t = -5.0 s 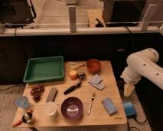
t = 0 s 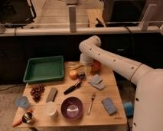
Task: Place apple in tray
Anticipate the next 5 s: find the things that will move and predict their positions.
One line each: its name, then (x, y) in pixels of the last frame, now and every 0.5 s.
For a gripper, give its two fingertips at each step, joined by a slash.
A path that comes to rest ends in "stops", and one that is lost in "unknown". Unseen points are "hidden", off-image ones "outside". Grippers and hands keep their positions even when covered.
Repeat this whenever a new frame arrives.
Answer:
robot's right gripper: (86, 74)/(80, 61) (84, 74)/(77, 60) (82, 74)/(75, 60) (80, 73)/(74, 60) (79, 73)/(72, 60) (78, 72)/(71, 60) (78, 71)/(70, 59) (78, 70)/(69, 59) (78, 69)/(68, 59) (78, 69)/(68, 59) (79, 77)/(73, 66)

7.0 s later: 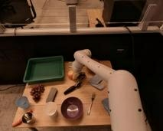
red-yellow apple: (72, 75) (69, 72) (65, 67) (59, 67) (53, 68) (47, 69) (46, 70) (47, 73) (47, 73) stops
robot's right gripper: (73, 78)/(71, 71) (70, 74)/(68, 68) (66, 69)/(64, 63) (58, 67)/(55, 61) (52, 69)/(47, 62) (50, 73)/(43, 64) (49, 75)/(40, 64) (49, 76)/(38, 66) stops

